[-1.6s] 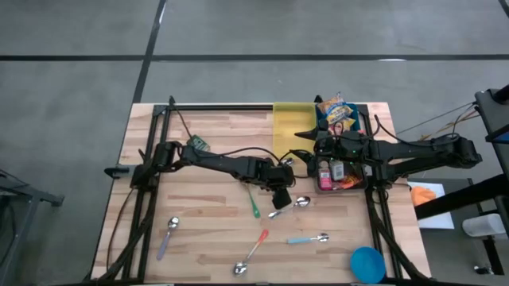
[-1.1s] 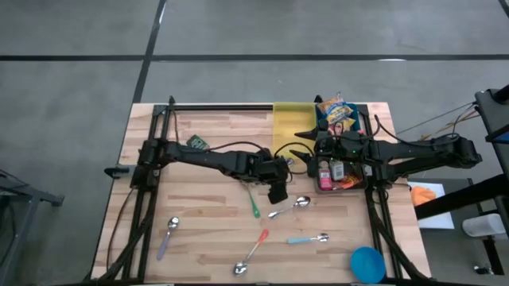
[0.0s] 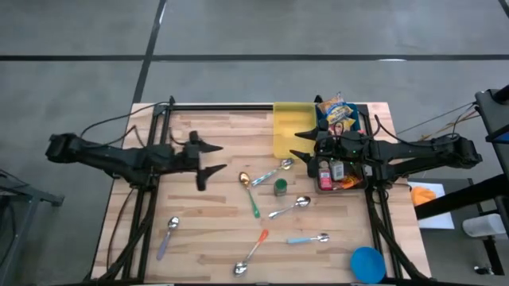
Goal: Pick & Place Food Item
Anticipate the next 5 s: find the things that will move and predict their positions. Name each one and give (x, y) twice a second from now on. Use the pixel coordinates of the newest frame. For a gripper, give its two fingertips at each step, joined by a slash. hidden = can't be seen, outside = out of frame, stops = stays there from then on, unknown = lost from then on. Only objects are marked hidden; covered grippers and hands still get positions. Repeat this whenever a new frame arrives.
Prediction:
robot's left gripper: (224, 149)/(227, 165) (207, 149)/(209, 165) stops
robot's right gripper: (290, 150)/(294, 135) (290, 150)/(294, 135) (290, 150)/(294, 135) (290, 150)/(294, 135) (290, 150)/(294, 135) (290, 150)/(294, 135) (290, 150)/(294, 135) (289, 155)/(293, 139) (289, 177)/(288, 161) (282, 188)/(281, 173) (281, 189)/(279, 174)

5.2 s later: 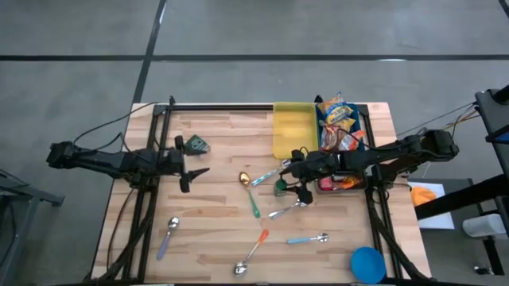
green-capped spice jar: (280, 188) (280, 188) (280, 188) (280, 187) (280, 187) (280, 184) (293, 178) (320, 166) (334, 161) hidden hidden
robot's left gripper: (207, 153)/(210, 168) (205, 158)/(207, 174) (202, 161)/(203, 176) stops
robot's right gripper: (281, 190)/(279, 175) (279, 192)/(278, 178) (277, 195)/(276, 180) (277, 192)/(276, 183) (277, 192)/(276, 183) (277, 191)/(276, 181) (288, 183)/(289, 173) (316, 169)/(321, 160) (338, 165)/(346, 160) (347, 168)/(357, 165) (349, 157)/(359, 158)

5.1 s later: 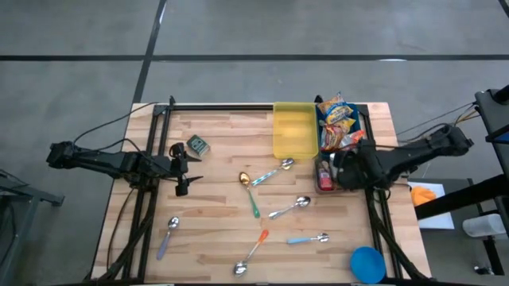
robot's right gripper: (350, 154)/(360, 155) (346, 154)/(356, 156) (341, 159)/(351, 161) (340, 163)/(352, 166) (341, 163)/(353, 165) (341, 162)/(357, 165) (341, 160)/(358, 163) (328, 152)/(346, 151) (305, 151)/(321, 143) (285, 156)/(296, 142) (287, 158)/(291, 142)

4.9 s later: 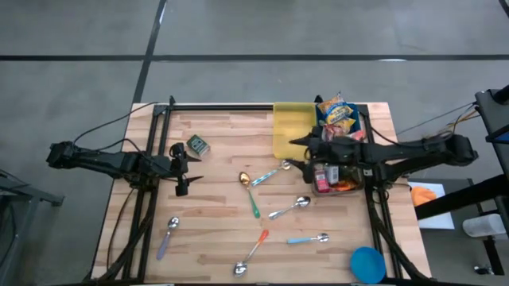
robot's left gripper: (201, 161)/(203, 176) (201, 161)/(203, 176) (201, 161)/(203, 176) (201, 161)/(203, 176) (201, 161)/(203, 176) (204, 158)/(208, 171) (203, 154)/(210, 163) (202, 147)/(213, 153) (197, 143)/(208, 148) (204, 149)/(215, 153) (219, 171)/(227, 179)
robot's right gripper: (285, 160)/(289, 143) (296, 158)/(299, 142) stops

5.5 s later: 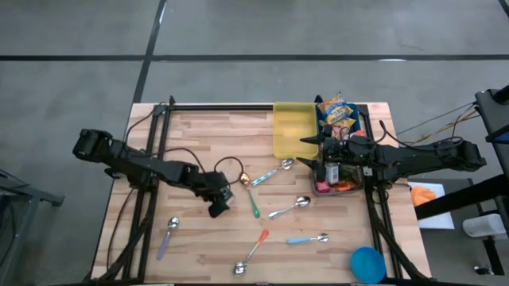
dark green spice tin: (223, 195) (222, 193) (223, 194) (226, 195) (238, 200) (257, 207) (262, 214) stops
robot's left gripper: (224, 197)/(228, 208) (218, 191)/(224, 203) (207, 186)/(216, 195) (215, 192)/(224, 199) (226, 199)/(233, 207) (246, 201)/(252, 210) (261, 205)/(265, 215) (258, 187)/(262, 198) (239, 160)/(241, 175) (211, 153)/(213, 168) (207, 152)/(208, 166)

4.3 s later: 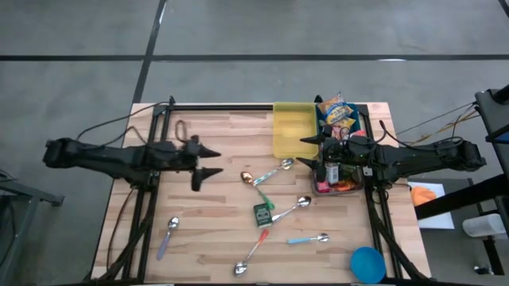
robot's left gripper: (222, 155)/(224, 170) (206, 152)/(208, 166) stops
robot's right gripper: (296, 158)/(299, 141) (296, 158)/(299, 141) (296, 158)/(299, 141) (296, 158)/(299, 141) (296, 158)/(299, 141) (296, 158)/(299, 141) (296, 157)/(299, 142) (286, 161)/(290, 149) (273, 183)/(284, 172) (257, 196)/(270, 186) (256, 214)/(270, 205)

